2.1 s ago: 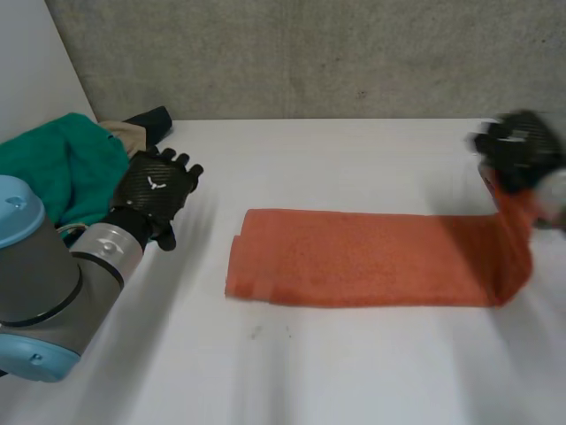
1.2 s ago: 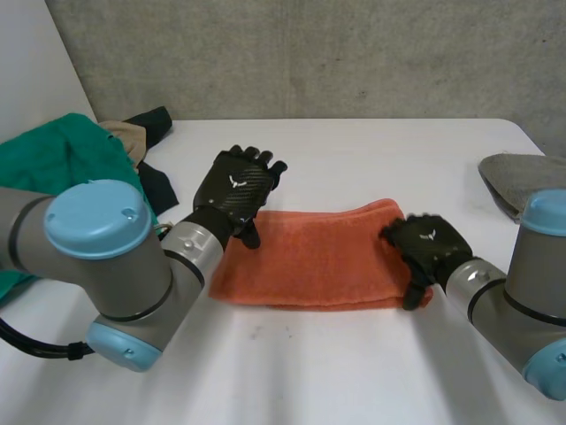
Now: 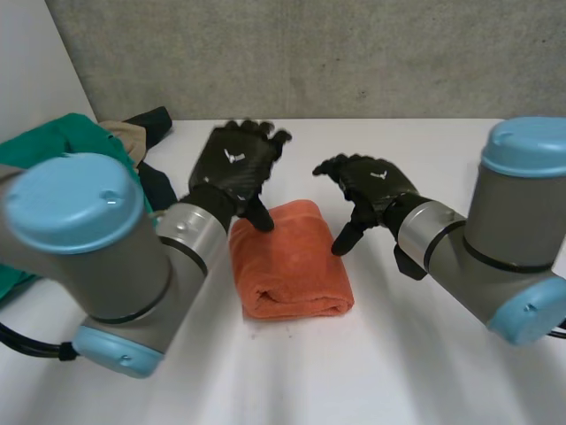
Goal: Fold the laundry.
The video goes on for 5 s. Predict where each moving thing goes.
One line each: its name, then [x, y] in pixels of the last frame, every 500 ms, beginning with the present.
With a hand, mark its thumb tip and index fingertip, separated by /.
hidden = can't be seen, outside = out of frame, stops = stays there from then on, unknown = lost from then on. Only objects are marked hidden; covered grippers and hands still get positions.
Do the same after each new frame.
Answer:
orange towel: [291, 261] [293, 269] [289, 264] [284, 259] [274, 241] [296, 226] [383, 185] [491, 119] [535, 111] [533, 153] [532, 170]
left robot hand: [267, 228]/[287, 135] [243, 307]/[259, 236] [256, 207]/[307, 109] [259, 216]/[319, 118] [259, 219]/[319, 121] [258, 219]/[318, 121] [266, 218]/[329, 117] [271, 214]/[335, 112] [278, 215]/[344, 113] [290, 222]/[358, 119] [293, 229]/[361, 127]
right robot hand: [338, 251]/[316, 172] [338, 290]/[318, 224] [340, 292]/[306, 213] [311, 316]/[279, 245] [303, 287]/[274, 231] [321, 259]/[296, 214] [412, 196]/[387, 155] outside outside outside outside

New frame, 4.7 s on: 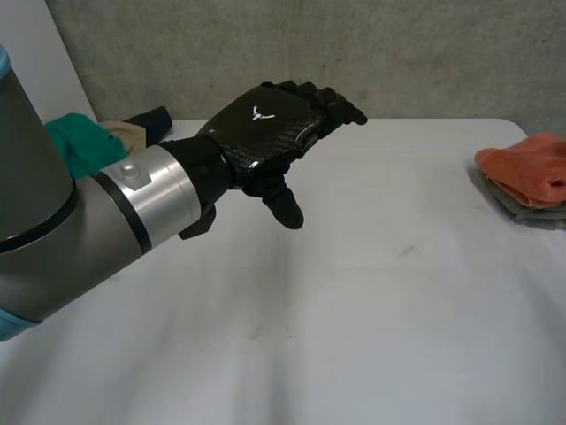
green towel: [67, 202] [67, 202] [67, 202] [167, 227] [266, 253] [307, 263] [310, 261] [310, 264] [307, 273] [314, 276] [317, 276]
left robot hand: [295, 224]/[363, 121] [255, 220]/[314, 122] [73, 165]/[87, 89] [154, 179]/[169, 97] [235, 193]/[251, 104] [247, 223]/[269, 153] [225, 250]/[253, 208] [229, 235]/[255, 181] [219, 245]/[241, 181] [201, 306]/[222, 247] [205, 297]/[226, 241]
right robot hand: outside outside [431, 208]/[399, 125] [441, 224]/[409, 143] [452, 240]/[419, 162] [425, 278]/[397, 210] [391, 296]/[369, 243] [394, 222]/[364, 171] [391, 215]/[353, 155] [438, 290]/[405, 213] [436, 297]/[404, 222]

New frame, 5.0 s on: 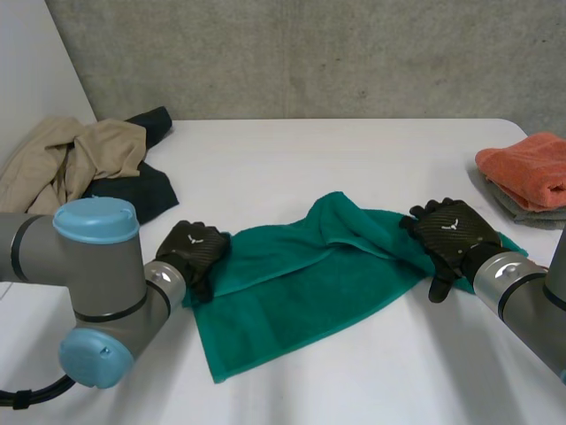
green towel: [317, 276] [311, 275] [305, 268] [304, 255] [307, 252] [304, 254] [300, 244] [296, 238] [291, 230] [303, 207] [325, 151]
left robot hand: [205, 297]/[226, 241] [194, 253]/[216, 203] [186, 212]/[208, 165] [177, 186]/[199, 137] [168, 191]/[189, 143] [171, 192]/[191, 146] [172, 167]/[191, 121] [167, 162]/[187, 113] [154, 155]/[174, 108] [156, 134]/[173, 92] [171, 73]/[184, 37]
right robot hand: [436, 297]/[404, 222] [440, 302]/[412, 227] [442, 293]/[419, 228] [475, 248]/[454, 200] [501, 201]/[473, 153] [437, 235]/[413, 169] [379, 284]/[363, 217] [345, 264]/[337, 217] [374, 234]/[373, 204] [435, 171]/[426, 143] [482, 84]/[463, 42]

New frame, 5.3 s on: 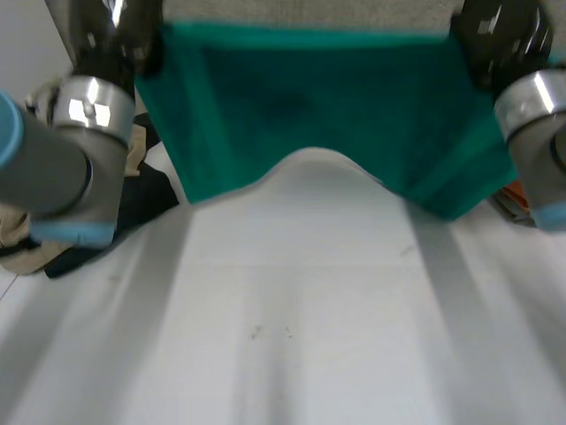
green towel: [341, 109] [324, 224] [330, 225] [330, 225] [330, 231] [333, 247] [325, 253] [321, 49] [320, 169] [335, 290] [333, 268]
left robot hand: [150, 70]/[162, 29] [177, 227]/[192, 185] [157, 197]/[169, 159] [152, 192]/[165, 154] [145, 214]/[160, 174] [131, 266]/[152, 222] [144, 257]/[166, 214] outside [168, 197]/[177, 154] [122, 365]/[157, 314] [167, 260]/[188, 206]
right robot hand: [480, 83]/[456, 35] [434, 287]/[406, 228] [493, 281]/[472, 222] [483, 290]/[452, 245] [494, 286]/[463, 248] [536, 283]/[505, 252] [526, 247]/[496, 214] outside [477, 188]/[459, 151] [564, 323]/[532, 283] [499, 241]/[475, 204]

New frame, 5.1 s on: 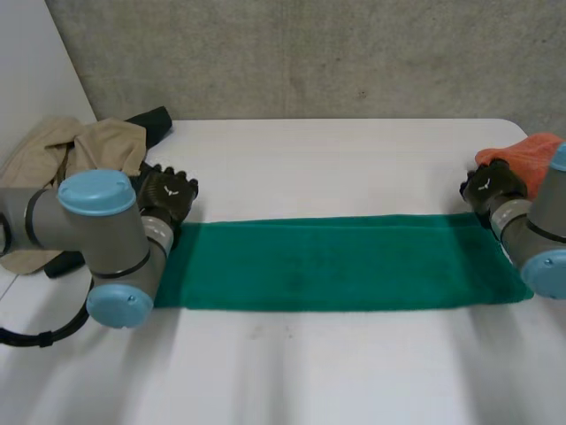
green towel: [333, 263] [333, 263] [335, 263] [348, 263] [355, 265] [352, 270] [346, 276] [334, 280] [314, 283] [294, 286] [292, 286]
left robot hand: [176, 239]/[195, 184] [165, 241]/[187, 167] [176, 275]/[201, 196] [170, 269]/[196, 189] [151, 251]/[174, 162] [174, 264]/[198, 177] [207, 285]/[233, 203] [233, 302]/[259, 223] [246, 312]/[269, 235] [260, 323]/[279, 247] [263, 295]/[301, 209]
right robot hand: [486, 224]/[463, 189] [520, 223]/[498, 153] [528, 305]/[501, 256] [524, 273]/[504, 245] [371, 248]/[326, 208] [374, 265]/[331, 222] [417, 291]/[381, 249] [427, 307]/[395, 261] [390, 307]/[358, 251] [352, 307]/[321, 241] [339, 319]/[303, 253]

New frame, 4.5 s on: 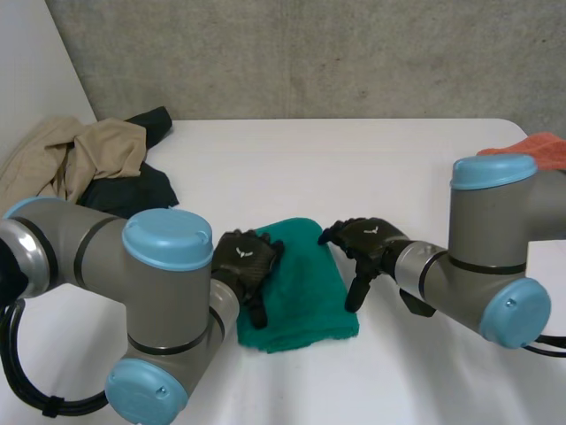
orange towel: [532, 170] [532, 170] [532, 170] [532, 170] [532, 170] [532, 170] [532, 173] [532, 179] [535, 184] stops
green towel: [294, 286] [292, 286] [289, 285] [298, 274] [353, 221] [407, 167] [465, 138] [527, 148] [543, 155] stops
left robot hand: [260, 323]/[279, 247] [263, 295]/[301, 209] [265, 266]/[322, 172] [266, 244]/[338, 142] [263, 244]/[332, 142] [259, 245]/[327, 143] [256, 244]/[323, 142] [255, 242]/[321, 139] [255, 238]/[322, 133] [253, 229]/[321, 123] [147, 164]/[175, 72]
right robot hand: [352, 307]/[321, 241] [339, 319]/[303, 253] [325, 331]/[286, 264] [326, 326]/[284, 260] [381, 252]/[344, 194] [436, 178]/[404, 128] [469, 134]/[440, 89] outside outside outside [460, 183]/[428, 88]

